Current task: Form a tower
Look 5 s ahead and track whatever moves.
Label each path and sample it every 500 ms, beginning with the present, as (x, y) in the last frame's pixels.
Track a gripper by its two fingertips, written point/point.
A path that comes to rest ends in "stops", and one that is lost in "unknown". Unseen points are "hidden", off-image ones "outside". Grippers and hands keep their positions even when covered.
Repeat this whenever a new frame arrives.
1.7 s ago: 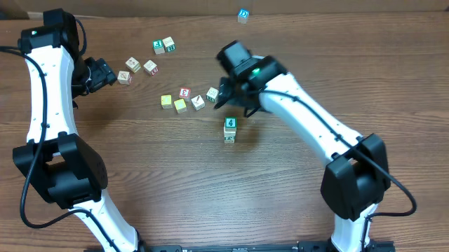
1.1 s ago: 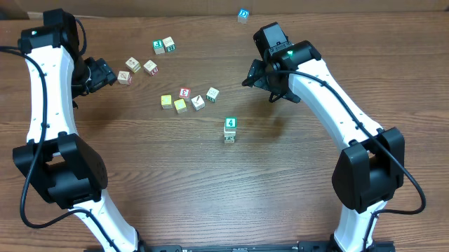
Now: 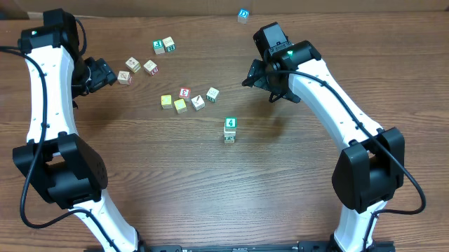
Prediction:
robot's right gripper: (256, 81)/(288, 92) (256, 81)/(288, 92) (255, 83)/(285, 93) (256, 83)/(283, 91) (254, 64)/(291, 73) (221, 109)/(257, 110) (222, 130)/(251, 129) (223, 132)/(251, 130) (220, 132)/(247, 130) (219, 132)/(241, 129) (219, 129)/(238, 127)

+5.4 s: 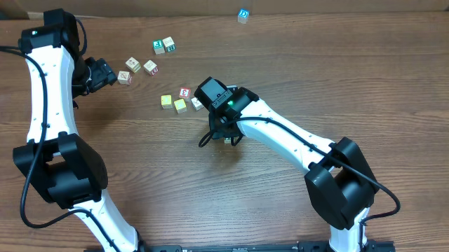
robot's right gripper: (220, 130)/(238, 127) (223, 133)/(237, 131) (226, 132)/(234, 131) (214, 134)/(245, 129) (207, 92)/(242, 90) (267, 54)/(301, 63) (287, 49)/(320, 60) stops

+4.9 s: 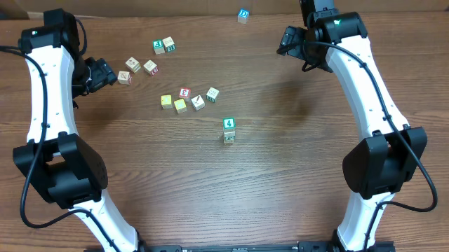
robot's left gripper: (79, 105)/(109, 85) (79, 105)/(110, 85) (62, 93)/(97, 69) (70, 87)/(106, 64) (102, 110)/(140, 93) (119, 117)/(151, 102) (133, 144)/(160, 131) (130, 153)/(156, 140) (126, 165)/(152, 151) (117, 151)/(150, 144) (118, 148)/(155, 146)

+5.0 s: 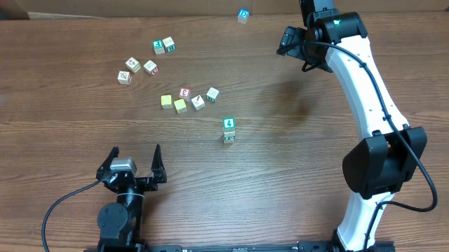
robot's right gripper: (287, 49)/(320, 60) (287, 49)/(320, 60) (287, 49)/(320, 60) (287, 49)/(320, 60) (287, 49)/(320, 60) (287, 49)/(320, 60) (300, 28)/(337, 43) (311, 18)/(350, 35) (300, 26)/(335, 41) (289, 100)/(320, 110) (286, 88)/(316, 91)

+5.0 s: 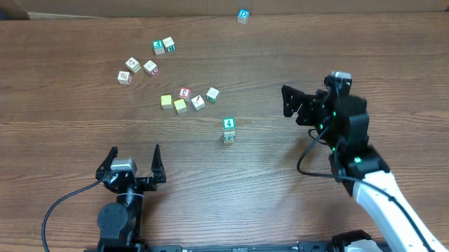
robot's right gripper: (286, 88)/(316, 91) (290, 110)/(322, 103) (292, 125)/(323, 116) (290, 138)/(320, 129) (288, 149)/(317, 141) (291, 153)/(321, 146) (293, 154)/(324, 146) (296, 151)/(327, 143) (301, 149)/(334, 138) stops

